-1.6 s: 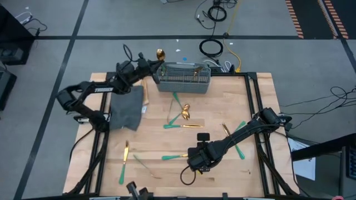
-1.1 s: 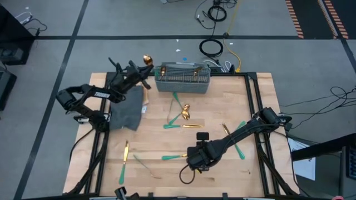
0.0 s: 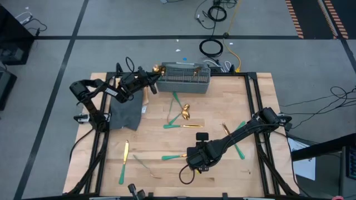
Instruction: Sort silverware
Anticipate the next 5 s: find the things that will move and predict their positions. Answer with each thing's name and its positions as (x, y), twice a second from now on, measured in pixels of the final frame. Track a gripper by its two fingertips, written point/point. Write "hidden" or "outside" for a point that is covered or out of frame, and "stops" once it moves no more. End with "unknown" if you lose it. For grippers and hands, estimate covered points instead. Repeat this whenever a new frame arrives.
robot's left gripper: (160, 73)/(161, 74) (158, 71)/(161, 74) (156, 69)/(159, 72) (150, 67)/(154, 70) (146, 79)/(149, 82) (148, 98)/(150, 103) (143, 127)/(145, 130) (131, 141)/(134, 143) (124, 158)/(128, 160) (122, 165)/(126, 167) (120, 164)/(124, 165)

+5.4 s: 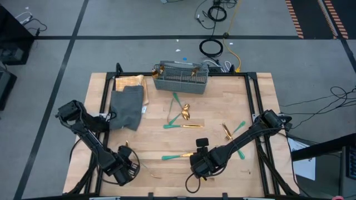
gold knife with green handle: (124, 163) (124, 163) (126, 163) (133, 165) (142, 153) (152, 138) (156, 130) stops
gold fork with green handle: (146, 168) (146, 168) (146, 168) (154, 174) (156, 175) stops
gold fork with green handle: (170, 111) (170, 111) (170, 111) (170, 111) (170, 111) (170, 111) (170, 111) (170, 111) (170, 111) (172, 112) (177, 115)
robot's left gripper: (124, 163)/(128, 165) (122, 164)/(126, 166) (124, 164)/(128, 166) (132, 166)/(132, 166) (135, 159)/(135, 159) (150, 137)/(150, 137) (155, 124)/(157, 126) (155, 124)/(158, 128) (154, 126)/(157, 130) (154, 132)/(155, 134) (154, 129)/(155, 130)

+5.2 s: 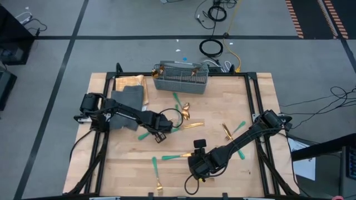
robot's left gripper: (155, 129)/(155, 129) (153, 128)/(153, 128) (149, 124)/(149, 125) (135, 124)/(136, 125) (140, 125)/(141, 126) (137, 135)/(138, 136) (135, 137)/(136, 139) (138, 135)/(139, 137) (139, 135)/(140, 137) (140, 135)/(141, 136) (142, 134)/(143, 136)
robot's right gripper: (194, 160)/(194, 155) (189, 155)/(189, 150) (184, 146)/(183, 141) (167, 131)/(167, 123) (175, 124)/(174, 116) (175, 123)/(174, 115) (175, 123)/(174, 115) (173, 124)/(172, 116) (174, 124)/(173, 116) (171, 131)/(170, 123) (170, 132)/(169, 124)

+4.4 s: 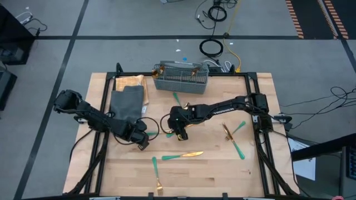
gold knife with green handle: (159, 132) (160, 132) (162, 131) (162, 131) (163, 131) (164, 131) (166, 131) (168, 131) (169, 127) (170, 119) (171, 112)
robot's left gripper: (140, 135)/(141, 137) (142, 134)/(143, 136) (142, 133)/(144, 135) (144, 132)/(145, 134) (144, 132)/(146, 133) (145, 132)/(147, 133) (147, 132)/(148, 134) (148, 132)/(149, 134) stops
robot's right gripper: (172, 131)/(170, 123) (169, 132)/(168, 124) (171, 133)/(170, 127) (172, 130)/(172, 128) (172, 130)/(172, 130) (169, 132)/(168, 125) (166, 134)/(165, 126) (169, 130)/(169, 129) (169, 128)/(169, 128) (167, 124)/(167, 124) (169, 111)/(169, 111)

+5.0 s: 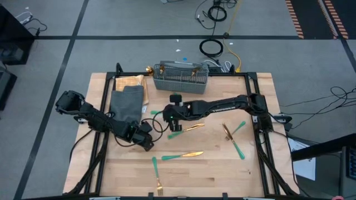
gold knife with green handle: (171, 112) (178, 99) (184, 85) (188, 76) (188, 74) (189, 74) (192, 75) stops
robot's right gripper: (169, 111)/(169, 111) (177, 98)/(177, 98) (183, 80)/(183, 80) (185, 70)/(185, 70) (185, 72)/(185, 72) (186, 74)/(184, 72) (187, 70)/(184, 66) (187, 92)/(187, 91) (186, 91)/(186, 91) (188, 84)/(188, 84) (188, 81)/(188, 81)

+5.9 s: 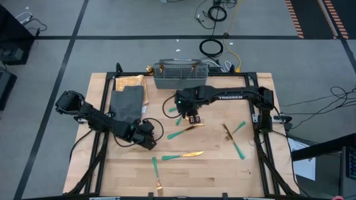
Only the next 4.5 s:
gold fork with green handle: (180, 106) (180, 106) (180, 106) (180, 105) (182, 105) (182, 105) (185, 101) (190, 91) (193, 84) (191, 87)
robot's right gripper: (187, 111)/(186, 107) (182, 104)/(182, 98) (186, 108)/(185, 103) (188, 105)/(188, 103) (188, 104)/(187, 100) (190, 107)/(189, 101) (192, 100)/(192, 100) (205, 65)/(205, 65) (210, 58)/(210, 58) (207, 61)/(207, 61)

